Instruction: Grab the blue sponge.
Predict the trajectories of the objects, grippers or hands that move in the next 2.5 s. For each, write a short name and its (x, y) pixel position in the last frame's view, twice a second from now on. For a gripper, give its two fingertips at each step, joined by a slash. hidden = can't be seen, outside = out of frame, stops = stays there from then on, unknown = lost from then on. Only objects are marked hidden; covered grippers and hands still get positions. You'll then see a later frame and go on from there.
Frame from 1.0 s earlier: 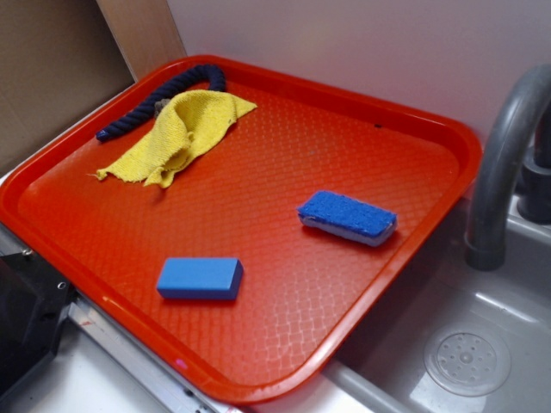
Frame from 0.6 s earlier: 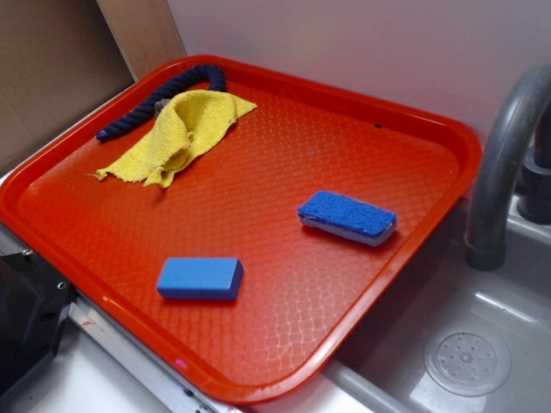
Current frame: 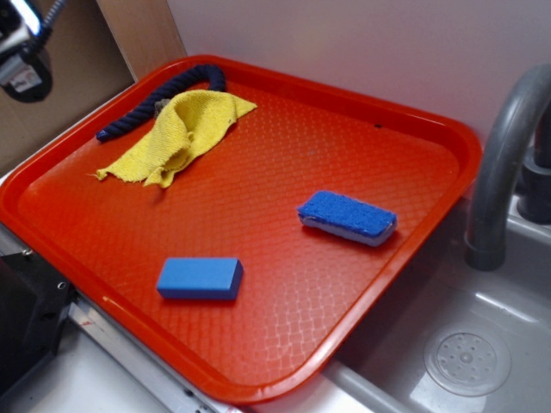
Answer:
blue sponge: (347, 218) (347, 218) (347, 218) (354, 216) (359, 213) (357, 218)
robot's right gripper: (51, 26)/(59, 68) (189, 55)/(178, 120) (306, 103)/(298, 163) (385, 193)/(369, 251) (388, 204)/(370, 256) (366, 200)/(354, 237)

